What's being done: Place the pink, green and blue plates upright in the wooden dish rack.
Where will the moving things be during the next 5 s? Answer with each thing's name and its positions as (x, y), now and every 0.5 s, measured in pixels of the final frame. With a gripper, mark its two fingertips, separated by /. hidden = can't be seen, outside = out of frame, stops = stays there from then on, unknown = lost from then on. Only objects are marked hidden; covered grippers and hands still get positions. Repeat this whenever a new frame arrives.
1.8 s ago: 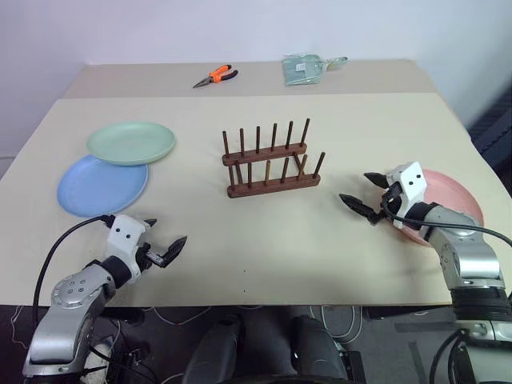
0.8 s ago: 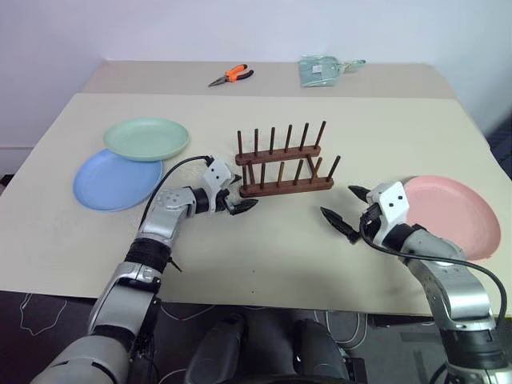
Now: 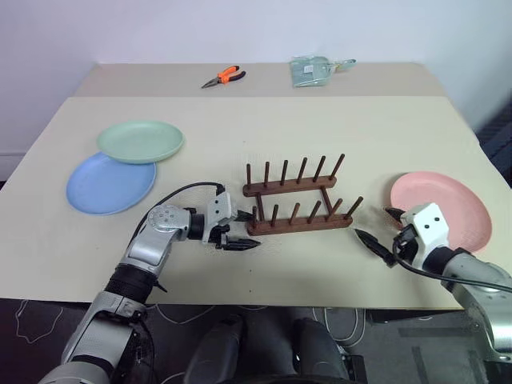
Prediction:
wooden dish rack: (298, 200) (296, 199) (293, 187) (291, 176) (293, 176) (292, 176) (290, 175) (290, 176) (290, 175) (290, 174) (286, 174)
pink plate: (441, 212) (438, 211) (434, 210) (431, 209) (426, 200) (381, 158) (336, 117) (339, 130) (341, 138) (339, 145) (335, 144)
green plate: (140, 142) (139, 143) (137, 145) (134, 146) (135, 146) (133, 146) (132, 146) (133, 143) (135, 141) (138, 137) (152, 126)
blue plate: (111, 182) (111, 183) (109, 185) (106, 186) (107, 186) (105, 186) (104, 186) (104, 184) (105, 182) (102, 182) (99, 182)
left gripper: (256, 217)/(262, 243) (263, 235)/(267, 245) (261, 224)/(264, 227) (263, 206)/(266, 209) (274, 207)/(277, 211) (265, 204)/(268, 208) (257, 202)/(260, 205) (211, 189)/(217, 189) (154, 173)/(163, 168) (118, 158)/(125, 151) (117, 152)/(121, 148)
right gripper: (354, 229)/(383, 208) (341, 227)/(352, 219) (337, 220)/(346, 212) (361, 217)/(372, 204) (393, 207)/(397, 201) (365, 151)/(368, 147) (336, 96)/(339, 94) (306, 125)/(314, 108) (267, 158)/(280, 122) (235, 191)/(251, 142) (236, 194)/(254, 148)

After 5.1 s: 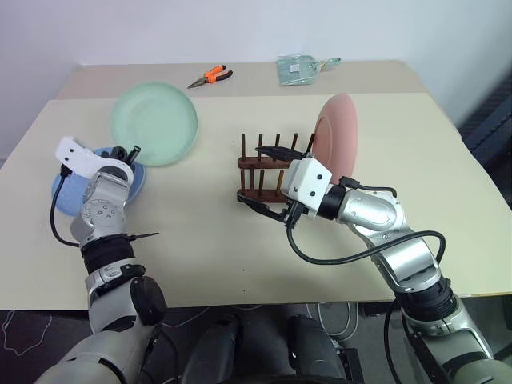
pink plate: (334, 144) (334, 144) (334, 144) (335, 144) (328, 143) (326, 142) (327, 142) (328, 142) (325, 142) stops
green plate: (154, 124) (198, 109) (241, 94) (253, 76) (275, 101) (283, 128) (286, 143) stops
blue plate: (98, 182) (98, 182) (98, 182) (98, 182) (91, 185) (90, 186) (90, 186) (92, 185) (93, 180) (115, 150) (215, 86)
left gripper: (117, 150)/(121, 147) (147, 127)/(159, 121) (177, 103)/(198, 96) (99, 103)/(136, 103) (185, 169)/(211, 183) (220, 189)/(243, 207) (197, 183)/(228, 199) (67, 205)/(93, 191) (63, 215)/(72, 208) (76, 178)/(81, 174) (160, 98)/(165, 95)
right gripper: (236, 194)/(254, 149) (237, 174)/(248, 147) (239, 153)/(241, 146) (237, 132)/(245, 125) (269, 112)/(273, 108) (274, 109)/(277, 106) (268, 124)/(297, 93) (229, 160)/(243, 107) (217, 192)/(224, 141) (219, 194)/(226, 143) (197, 174)/(197, 131)

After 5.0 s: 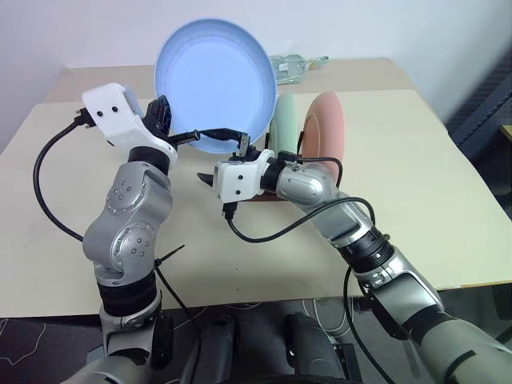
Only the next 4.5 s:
pink plate: (323, 142) (323, 142) (324, 142) (319, 142) (320, 142) (321, 142) (327, 142) (327, 142) (334, 143) (327, 147)
green plate: (283, 145) (283, 145) hidden (279, 144) (294, 144) (299, 145) (304, 146) (305, 146) (306, 148) (286, 146)
blue plate: (215, 86) (204, 89) (202, 72) (219, 106) (236, 127) (240, 141) (243, 144) stops
left gripper: (160, 98)/(165, 95) (150, 108)/(154, 105) (87, 140)/(120, 141) (157, 186)/(187, 193) (170, 188)/(198, 198) (174, 189)/(203, 200) (198, 188)/(225, 202) (243, 194)/(266, 218) (243, 201)/(265, 224) (244, 202)/(266, 225)
right gripper: (197, 174)/(197, 131) (200, 155)/(198, 150) (191, 127)/(197, 120) (213, 116)/(224, 113) (231, 114)/(241, 113) (216, 107)/(246, 90) (261, 134)/(283, 108) (322, 191)/(325, 187) (313, 178)/(316, 172) (293, 174)/(295, 168)

